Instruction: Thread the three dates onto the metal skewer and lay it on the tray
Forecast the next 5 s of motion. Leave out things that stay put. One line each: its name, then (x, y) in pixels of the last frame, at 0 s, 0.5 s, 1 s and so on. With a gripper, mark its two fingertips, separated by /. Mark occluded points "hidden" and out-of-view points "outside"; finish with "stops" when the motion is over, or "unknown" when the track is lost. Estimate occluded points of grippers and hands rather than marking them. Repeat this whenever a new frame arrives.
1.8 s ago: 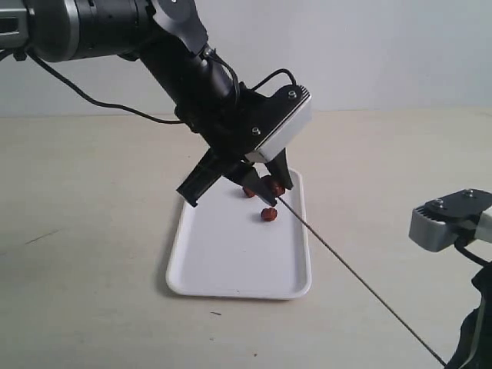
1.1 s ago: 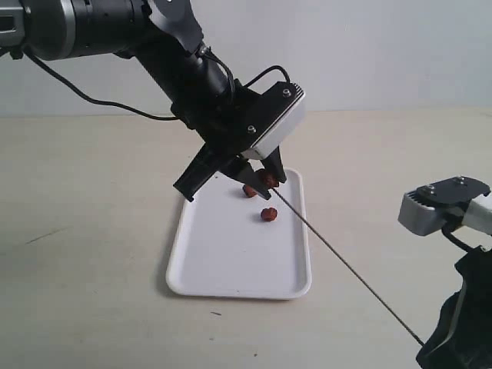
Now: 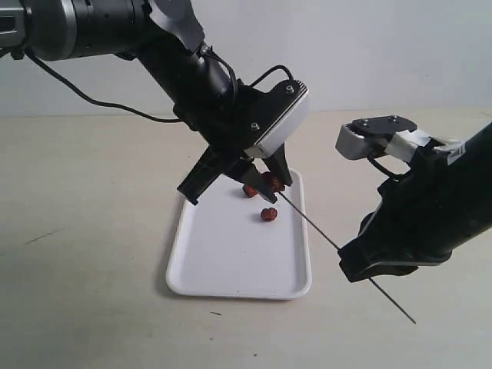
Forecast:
thin metal skewer: (334, 244) (331, 239) (368, 225) (405, 211) (434, 201) (434, 204) (434, 205) (434, 206) (433, 207) stops
dark red date: (273, 182) (275, 180) (326, 178) (376, 177) (418, 177) (424, 188) (425, 190) (424, 191) (422, 192) stops
robot's left gripper: (293, 185)/(276, 204) (309, 178)/(283, 210) (320, 141)/(297, 184) (242, 44)/(251, 78) (214, 147)/(241, 156) (232, 153)/(242, 173) (249, 164)/(269, 184) (246, 189)/(276, 200) (256, 206)/(297, 212) (253, 222)/(294, 228) (254, 215)/(294, 221)
robot's right gripper: (344, 274)/(345, 273) (343, 270)/(345, 270) (351, 268)/(352, 267) (401, 295)/(403, 294) outside outside outside outside outside stops

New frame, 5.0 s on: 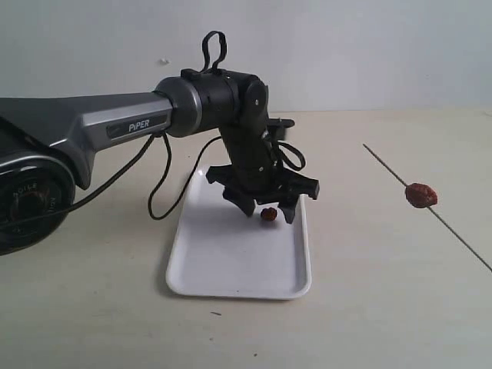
thin metal skewer: (430, 210) (430, 210) (430, 210) (429, 214) (423, 232) (417, 250) (404, 264) (387, 275) (370, 286) (372, 279) (365, 280)
dark red date: (421, 195) (421, 195) (421, 195) (417, 197) (407, 212) (398, 228) (381, 239) (358, 245) (336, 252) (337, 244) (328, 242)
dark red date: (268, 214) (268, 214) (268, 214) (266, 214) (260, 202) (254, 190) (256, 184) (262, 181) (268, 179) (255, 192) (255, 192)
robot's left gripper: (254, 215)/(294, 221) (255, 213)/(288, 219) (257, 215)/(284, 220) (259, 215)/(282, 220) (262, 216)/(278, 219) (268, 179)/(275, 191) (279, 174)/(271, 188) (279, 169)/(265, 184) (283, 176)/(267, 190) (270, 191)/(253, 204) (270, 191)/(253, 204)
robot's right gripper: outside outside outside outside outside outside outside (472, 365)/(474, 364) outside outside (437, 365)/(438, 364)

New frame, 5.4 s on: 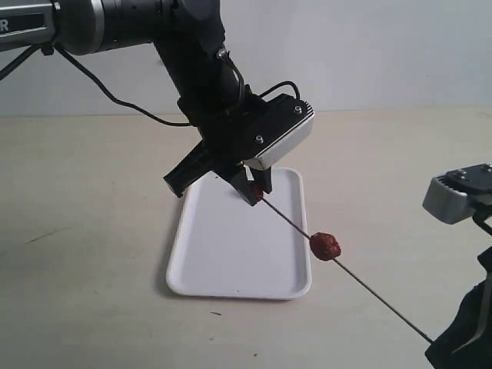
thin metal skewer: (361, 282) (361, 277) (362, 271) (362, 266) (353, 257) (345, 251) (349, 248) (373, 233) (416, 196) (425, 219) (425, 220)
dark red date: (324, 246) (314, 233) (303, 220) (292, 208) (286, 201) (281, 196) (287, 196) (322, 188) (401, 178) (421, 211) (422, 211)
dark red date: (255, 192) (257, 191) (258, 191) (260, 190) (264, 190) (267, 190) (275, 191) (308, 182) (382, 171) (401, 204) (401, 205)
robot's left gripper: (270, 191)/(253, 204) (270, 191)/(253, 204) (270, 190)/(254, 203) (277, 191)/(260, 204) (283, 191)/(266, 205) (290, 187)/(266, 210) (300, 162)/(274, 199) (292, 82)/(289, 122) (203, 59)/(226, 83) (205, 154)/(219, 178) (252, 161)/(266, 183)
robot's right gripper: (432, 366)/(433, 365) (427, 361)/(428, 360) (419, 343)/(421, 342) (379, 300)/(381, 300) (360, 281)/(362, 280) (361, 282)/(362, 281) (359, 275)/(361, 274) (390, 281)/(391, 280) outside outside outside

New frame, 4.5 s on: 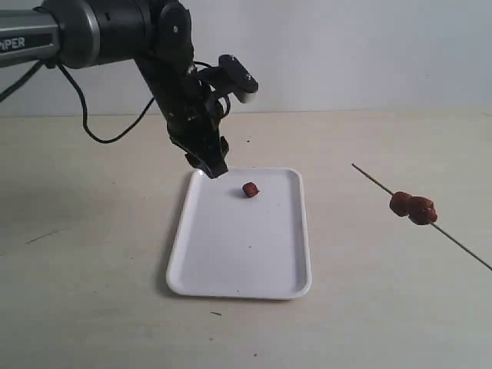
thin metal skewer: (425, 219) (425, 220) (425, 220) (425, 220) (427, 219) (421, 228) (398, 254) (388, 260) (387, 252) (385, 253) (377, 258)
dark red date: (421, 211) (422, 211) (422, 211) (423, 211) (425, 212) (414, 217) (372, 231) (349, 228) (339, 211) (332, 206) (324, 209)
dark red date: (401, 204) (401, 205) (401, 205) (402, 205) (404, 205) (394, 210) (351, 224) (330, 222) (323, 206) (316, 201) (309, 203)
dark red date: (250, 189) (250, 189) (250, 189) hidden hidden hidden (258, 181) (261, 172) (269, 166) stops
robot's left gripper: (205, 154)/(219, 178) (252, 161)/(266, 183) (247, 161)/(257, 185) (248, 174)/(258, 198) (250, 183)/(257, 202) (254, 168)/(260, 184) (250, 179)/(242, 196) (272, 163)/(256, 181) (287, 162)/(270, 180) stops
robot's right gripper: outside outside outside outside outside outside (488, 340)/(489, 339) (454, 335)/(456, 334) (425, 303)/(427, 302) (420, 294)/(421, 293) (404, 301)/(405, 300)

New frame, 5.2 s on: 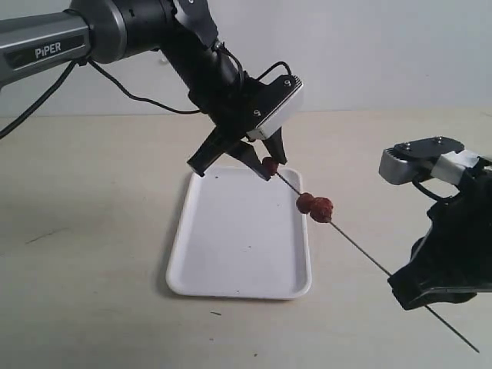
thin metal skewer: (372, 259) (344, 212) (341, 210) (340, 208) (327, 189) (277, 166) (257, 230) (250, 240) (245, 232) (236, 233) (234, 235)
dark red date: (321, 210) (298, 177) (294, 172) (296, 171) (294, 153) (267, 126) (258, 192) (251, 202) (246, 195) (241, 198) (240, 200)
dark red date: (306, 203) (284, 174) (282, 169) (285, 167) (284, 148) (261, 119) (255, 185) (249, 195) (243, 189) (238, 191) (237, 191)
dark red date: (270, 166) (268, 163) (272, 164) (275, 162) (275, 141) (256, 111) (253, 179) (247, 189) (242, 183) (238, 183) (236, 183)
robot's left gripper: (287, 163)/(269, 180) (285, 161)/(268, 178) (289, 160)/(272, 178) (309, 146)/(286, 181) (292, 100)/(285, 133) (106, 37)/(107, 37) (10, 25)/(11, 25) (14, 39)/(15, 39) stops
robot's right gripper: (397, 300)/(399, 299) (368, 245)/(369, 244) (360, 240)/(361, 239) (359, 238)/(361, 238) (357, 225)/(358, 224) (277, 207)/(279, 207) (254, 264)/(256, 264) (248, 272)/(249, 272) (240, 254)/(245, 255) (230, 253)/(258, 258) (241, 240)/(278, 245)

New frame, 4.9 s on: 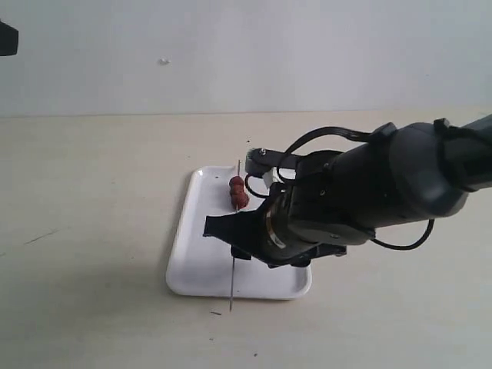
robot's left gripper: (14, 40)/(15, 40) outside outside outside outside outside outside outside outside outside outside
robot's right gripper: (242, 246)/(278, 251) (289, 159)/(289, 159) (389, 155)/(390, 155) (394, 151)/(395, 151) (433, 129)/(433, 129) outside outside stops

